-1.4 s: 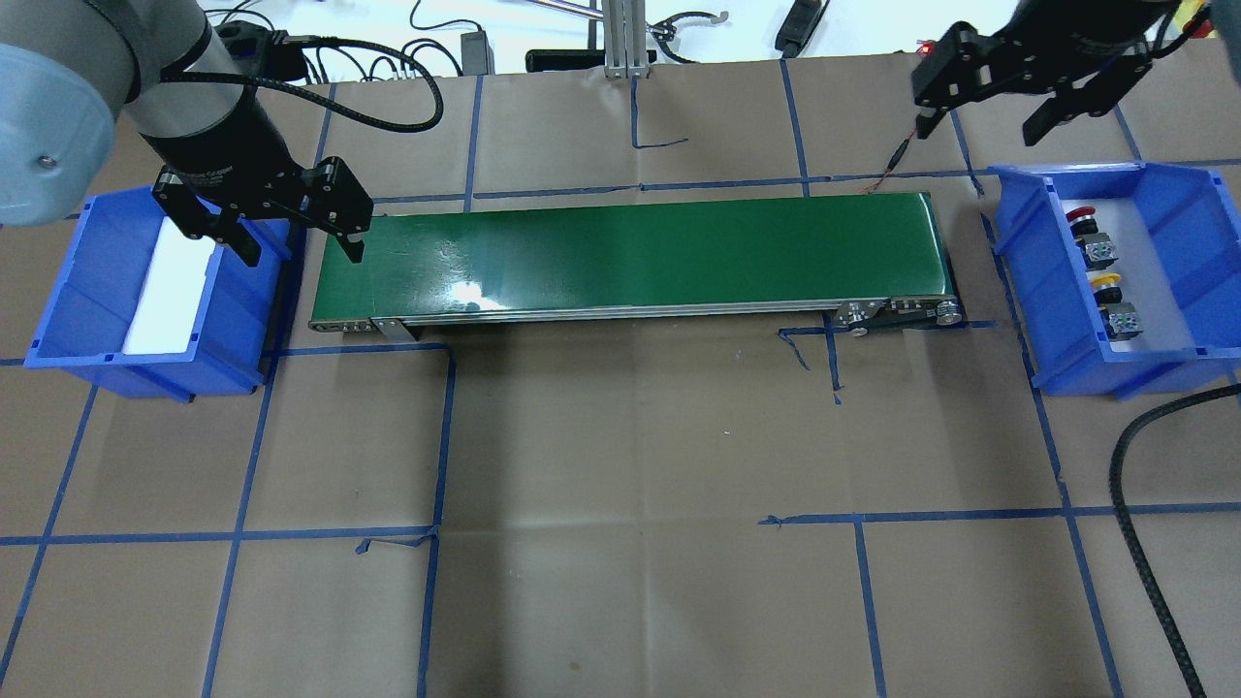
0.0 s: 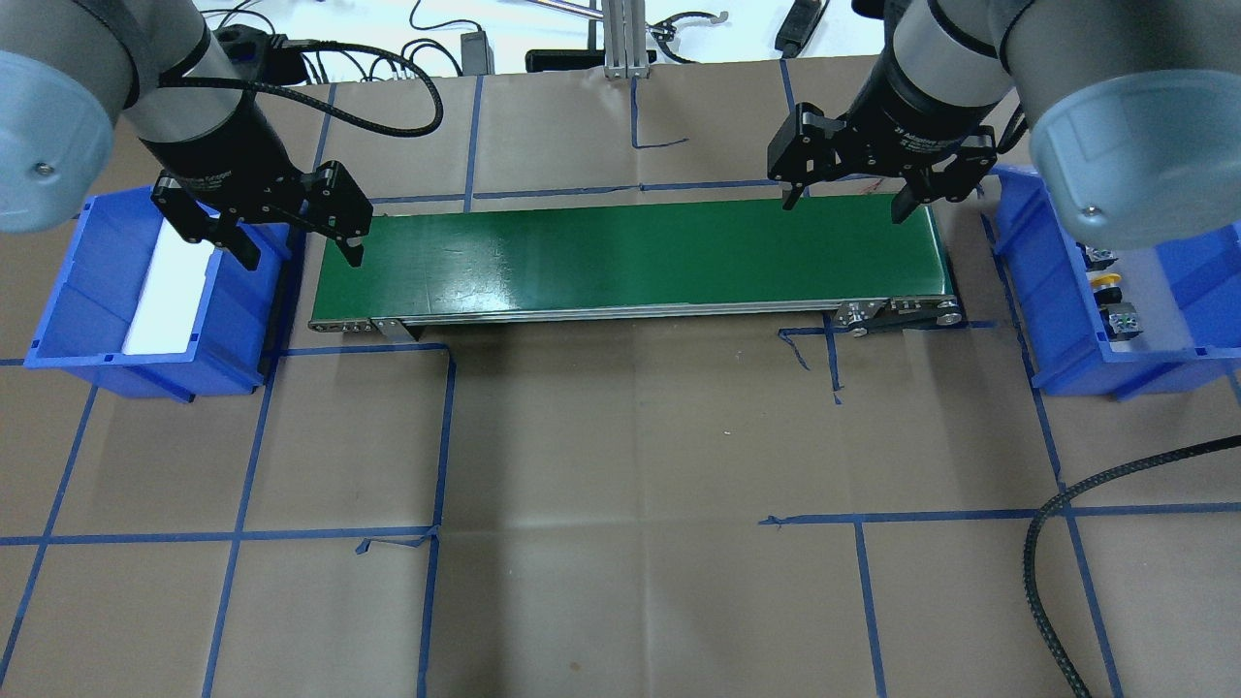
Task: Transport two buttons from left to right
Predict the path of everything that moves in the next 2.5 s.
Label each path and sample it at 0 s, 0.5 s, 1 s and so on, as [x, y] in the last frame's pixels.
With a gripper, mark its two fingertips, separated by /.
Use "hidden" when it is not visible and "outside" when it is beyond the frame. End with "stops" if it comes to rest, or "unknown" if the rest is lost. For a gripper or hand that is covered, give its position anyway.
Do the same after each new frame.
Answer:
robot's right gripper: [790, 200]/[890, 213] [793, 176]/[894, 190] [799, 178]/[900, 191] [801, 171]/[903, 185] stops

